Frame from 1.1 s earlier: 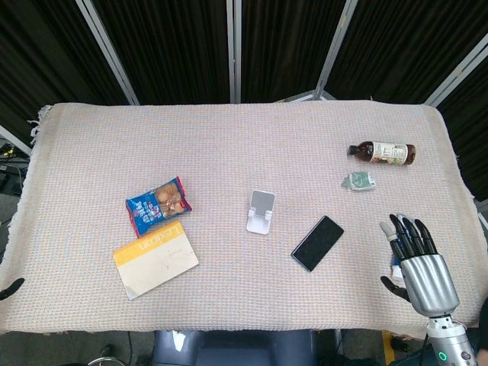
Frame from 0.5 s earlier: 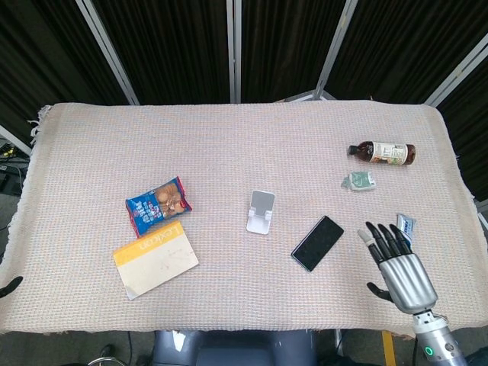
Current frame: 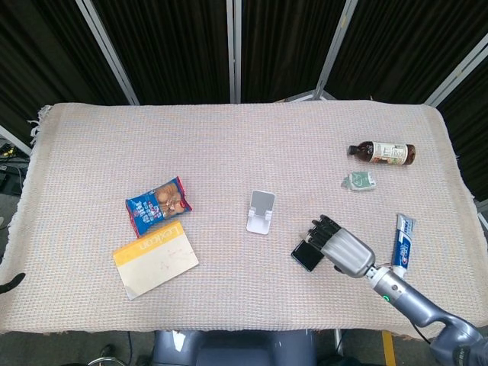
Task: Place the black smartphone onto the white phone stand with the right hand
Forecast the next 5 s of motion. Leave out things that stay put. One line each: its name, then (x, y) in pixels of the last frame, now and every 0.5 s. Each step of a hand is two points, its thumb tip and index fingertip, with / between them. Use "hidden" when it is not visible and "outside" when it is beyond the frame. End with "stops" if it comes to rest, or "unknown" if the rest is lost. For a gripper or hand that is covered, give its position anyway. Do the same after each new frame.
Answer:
black smartphone: (317, 243) (317, 243) (317, 243) (315, 241) (302, 227) (273, 192) (263, 189) (265, 191) (267, 193) (264, 195) (262, 194)
right robot hand: (335, 267)/(303, 237) (323, 258)/(295, 238) (323, 255)/(297, 239) (321, 253)/(297, 239) (311, 239)/(285, 226) (287, 197)/(258, 191) (278, 190)/(248, 185) (280, 192)/(251, 187) (281, 193)/(252, 188) (280, 195)/(247, 191) (284, 196)/(244, 190)

